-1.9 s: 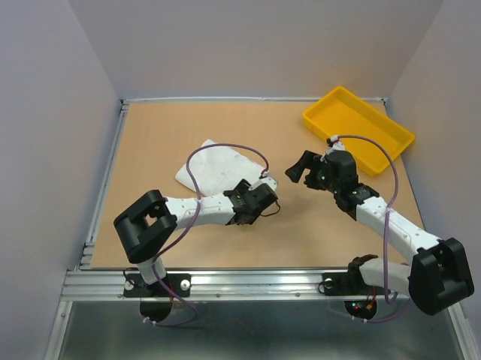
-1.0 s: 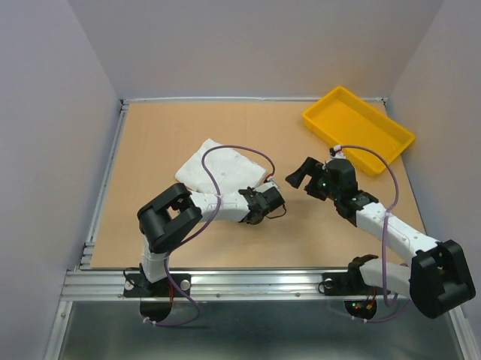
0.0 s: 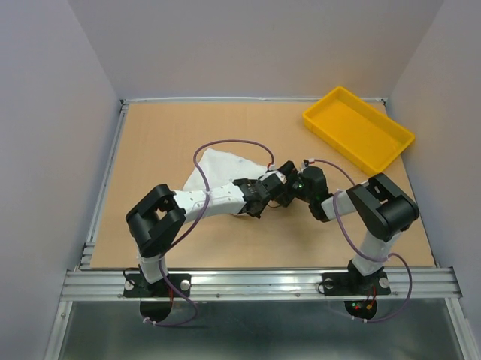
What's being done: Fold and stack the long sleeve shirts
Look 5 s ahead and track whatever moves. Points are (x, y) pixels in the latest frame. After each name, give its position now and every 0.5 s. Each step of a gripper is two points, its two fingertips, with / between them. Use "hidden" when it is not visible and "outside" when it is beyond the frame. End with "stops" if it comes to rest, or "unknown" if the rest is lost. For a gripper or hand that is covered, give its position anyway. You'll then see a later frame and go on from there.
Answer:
folded white long sleeve shirt: (228, 182) (230, 184) (235, 185) (249, 186) (305, 155) (287, 169) (282, 182) (280, 183) (278, 183) stops
robot's left gripper: (250, 208)/(250, 208) (257, 209)/(257, 209) (255, 200)/(268, 206) (201, 159)/(220, 158) (178, 160)/(196, 156) (174, 162)/(191, 157) (171, 162)/(188, 156) (173, 163)/(189, 156) (219, 179)/(231, 174) (230, 178)/(236, 175) (233, 183)/(233, 183)
robot's right gripper: (259, 179)/(267, 193) (247, 179)/(253, 192) (253, 187)/(253, 187) (266, 187)/(266, 187) (313, 139)/(313, 139) (267, 177)/(267, 177) (256, 198)/(265, 185) (222, 185)/(241, 170) (262, 181)/(274, 178) (246, 177)/(255, 175) (242, 179)/(249, 178)

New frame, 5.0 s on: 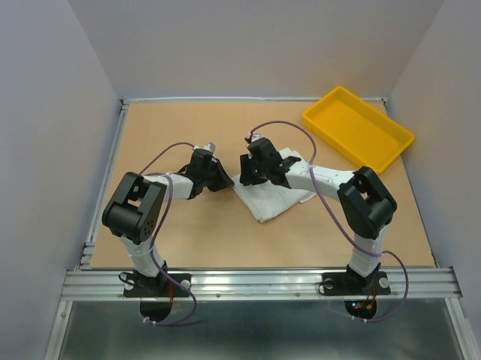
folded white long sleeve shirt: (275, 185) (277, 185) (280, 185) (280, 185) (279, 186) (278, 187) (277, 187) (277, 187) (261, 181) (249, 179) (247, 178)
robot's left gripper: (233, 183)/(233, 183) (236, 187)/(236, 187) (237, 188)/(237, 188) (237, 188)/(237, 188) (237, 188)/(237, 188) (235, 190)/(237, 189) (218, 177)/(230, 170) (260, 185)/(262, 184) (230, 178)/(234, 176) (211, 153)/(220, 148) (217, 170)/(224, 166)
robot's right gripper: (242, 179)/(249, 178) (236, 181)/(245, 178) (245, 183)/(250, 180) (247, 181)/(247, 181) (241, 185)/(241, 185) (233, 185)/(245, 178) (271, 147)/(290, 145) (316, 167)/(321, 171) (304, 187)/(306, 188) (286, 172)/(290, 175) (272, 162)/(276, 165)

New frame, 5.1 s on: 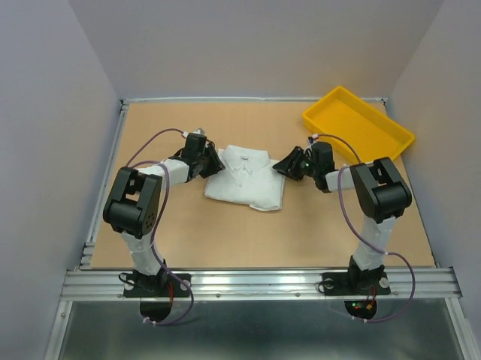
folded white long sleeve shirt: (247, 178) (249, 178) (250, 178) (250, 177) (235, 162) (200, 132) (170, 128) (167, 126) stops
robot's left gripper: (216, 171)/(224, 167) (203, 177)/(218, 166) (230, 211)/(241, 196) (236, 202)/(240, 193) (228, 181)/(228, 180) (186, 143)/(187, 142) (156, 145)/(157, 142) (156, 163)/(162, 145) (70, 117)/(95, 97) (64, 172)/(91, 149) (75, 181)/(101, 159)
robot's right gripper: (274, 167)/(278, 170) (290, 156)/(300, 162) (296, 166)/(308, 172) (296, 167)/(308, 172) (296, 170)/(308, 175) (296, 174)/(309, 178) (297, 170)/(311, 173) (303, 166)/(319, 170) (346, 143)/(373, 150) (377, 151)/(409, 160) (386, 154)/(418, 164)

